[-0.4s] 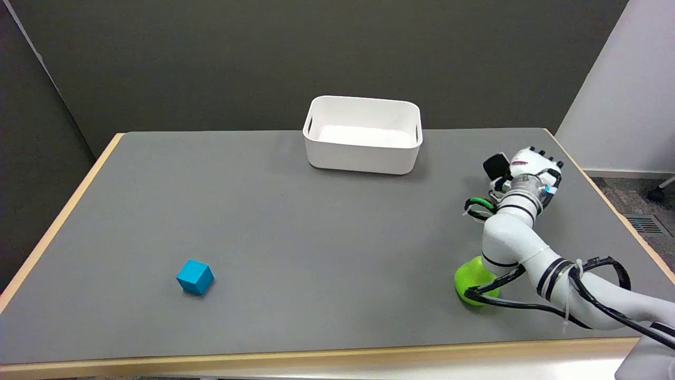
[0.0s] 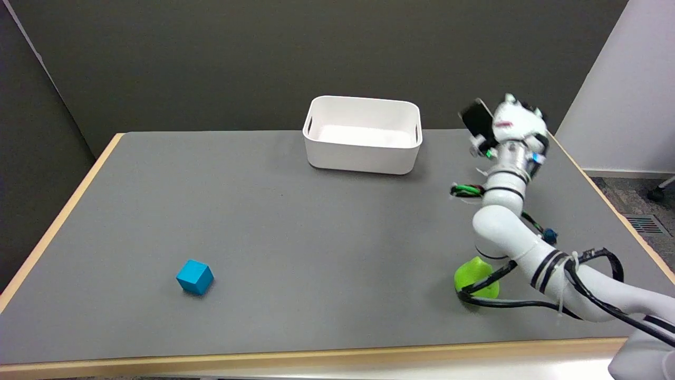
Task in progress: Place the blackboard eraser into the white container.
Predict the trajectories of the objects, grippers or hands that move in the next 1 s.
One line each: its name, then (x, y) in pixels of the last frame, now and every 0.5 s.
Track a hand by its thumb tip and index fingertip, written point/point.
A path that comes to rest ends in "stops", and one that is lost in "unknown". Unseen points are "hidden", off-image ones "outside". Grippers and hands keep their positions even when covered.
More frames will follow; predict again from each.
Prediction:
black blackboard eraser: (481, 121) (405, 83) (350, 135)
white five-fingered robot hand: (475, 139)/(502, 105) (407, 103)/(421, 63) (353, 128)/(380, 75)

